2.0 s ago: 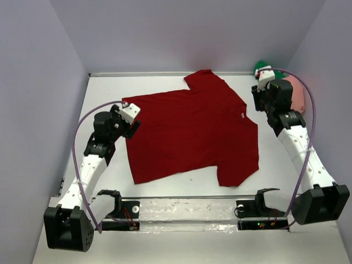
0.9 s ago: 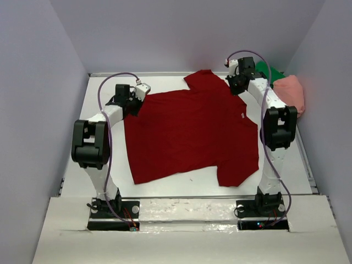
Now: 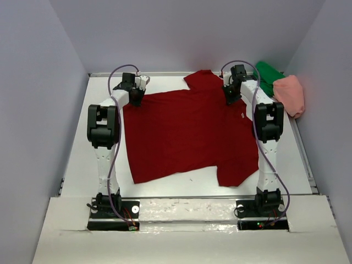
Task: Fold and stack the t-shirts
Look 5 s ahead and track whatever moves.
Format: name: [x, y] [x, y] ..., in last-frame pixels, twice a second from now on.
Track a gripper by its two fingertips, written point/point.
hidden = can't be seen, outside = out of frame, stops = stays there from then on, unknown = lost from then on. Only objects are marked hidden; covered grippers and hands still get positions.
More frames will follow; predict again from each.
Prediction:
dark red t-shirt: [193, 130] [193, 127] [193, 125] [193, 125] [193, 125] [193, 125] [193, 125] [192, 125] [188, 126] [185, 127] [185, 128]
robot's left gripper: [141, 104]/[141, 104] [138, 99]/[138, 99] [140, 84]/[140, 84] [133, 80]/[144, 85] [130, 134]/[139, 142] [130, 148]/[134, 153] [138, 151]/[138, 151] [140, 154]/[140, 154] [130, 153]/[130, 153] [122, 146]/[127, 153] [123, 144]/[130, 153]
robot's right gripper: [227, 104]/[227, 104] [228, 99]/[228, 99] [226, 99]/[230, 98] [228, 97]/[244, 91] [244, 134]/[255, 130] [250, 132]/[254, 131] [250, 133]/[251, 133] [250, 133]/[251, 133] [248, 135]/[249, 134] [245, 138]/[248, 137] [246, 147]/[252, 145]

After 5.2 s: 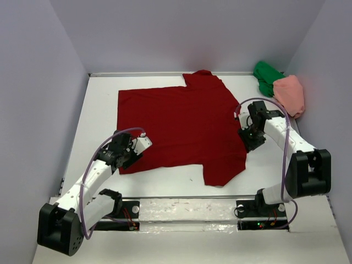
robot's left gripper: [122, 152]/[128, 161] [121, 151]/[128, 160] [120, 151]/[127, 160] [120, 150]/[127, 159] [120, 149]/[127, 158] [120, 152]/[126, 163] [119, 162]/[120, 176] [121, 158]/[121, 172] [124, 162]/[123, 175] [125, 163]/[124, 176] [124, 170]/[124, 170]
robot's right gripper: [247, 152]/[251, 150] [244, 161]/[249, 158] [242, 164]/[247, 161] [243, 163]/[245, 162] [245, 157]/[245, 157] stops

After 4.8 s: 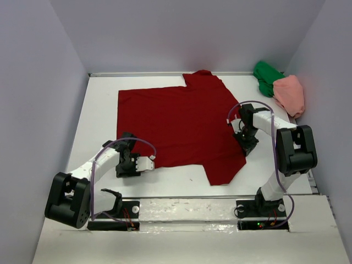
dark red t-shirt: [185, 127] [185, 128] [185, 126] [185, 124] [185, 122] [184, 120] [184, 118] stops
robot's left gripper: [125, 166]/[124, 176] [124, 168]/[124, 168] [121, 161]/[121, 161] [120, 157]/[120, 157] [120, 154]/[120, 154] [118, 154]/[118, 154] [118, 150]/[118, 150] [118, 148]/[118, 148] [118, 147]/[118, 150] [113, 136]/[117, 146] [96, 117]/[111, 129]
robot's right gripper: [245, 155]/[245, 155] [245, 155]/[245, 155] [247, 152]/[247, 152] [248, 146]/[248, 146] [247, 143]/[247, 143] [245, 139]/[245, 139] [244, 136]/[244, 136] [244, 134]/[244, 134] [243, 133]/[243, 133] [236, 133]/[250, 124] [240, 122]/[254, 112]

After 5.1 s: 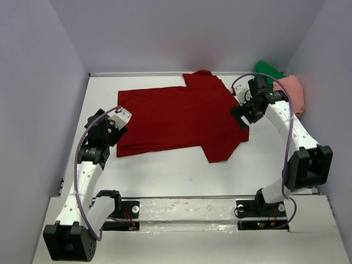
robot's left gripper: [96, 121]/[111, 132] [103, 130]/[120, 138] [97, 131]/[116, 138] [98, 131]/[116, 138] [99, 131]/[118, 138] [100, 130]/[118, 138] [101, 130]/[119, 138] [102, 130]/[120, 138] stops
robot's right gripper: [241, 128]/[255, 117] [237, 157]/[245, 142] [228, 160]/[233, 145] [223, 160]/[226, 149] [226, 154]/[226, 154] [225, 141]/[225, 141] [219, 126]/[219, 126] [218, 113]/[218, 113] [219, 112]/[219, 112] [216, 110]/[216, 109] [212, 111]/[218, 97]

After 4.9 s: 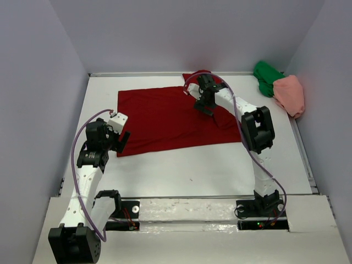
robot's left gripper: [104, 132]/[122, 140] [105, 132]/[122, 140] [105, 131]/[123, 140] [105, 132]/[123, 140] [106, 132]/[123, 141] [106, 132]/[123, 141] [106, 132]/[123, 141] [106, 132]/[123, 141] [109, 133]/[126, 143] [119, 137]/[126, 142] [123, 137]/[123, 137]
robot's right gripper: [211, 111]/[218, 97] [220, 116]/[228, 101] [219, 126]/[226, 111] [217, 130]/[225, 115] [218, 127]/[226, 113] [219, 124]/[226, 109] [219, 116]/[226, 101] [231, 93]/[241, 79] [240, 91]/[255, 77] [243, 116]/[243, 116] [237, 127]/[237, 127]

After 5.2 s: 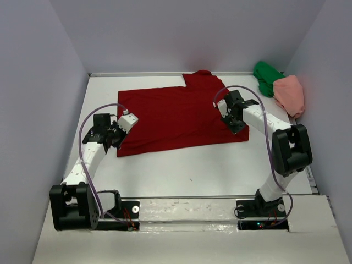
dark red t-shirt: [183, 115] [183, 115] [183, 115] [183, 115] [184, 117] [183, 121] stops
robot's left gripper: [123, 139]/[123, 139] [125, 141]/[125, 141] [127, 141]/[127, 141] [126, 143]/[126, 143] [126, 146]/[126, 146] [125, 153]/[125, 153] [124, 156]/[124, 156] [121, 128]/[121, 128] [113, 130]/[113, 130] [112, 129]/[112, 129] [110, 133]/[110, 133]
robot's right gripper: [236, 133]/[236, 133] [238, 130]/[238, 130] [241, 132]/[241, 132] [242, 132]/[242, 132] [245, 137]/[245, 137] [249, 144]/[249, 144] [252, 148]/[252, 148] [249, 135]/[249, 135] [239, 142]/[239, 142] [239, 138]/[239, 138] [238, 141]/[238, 141]

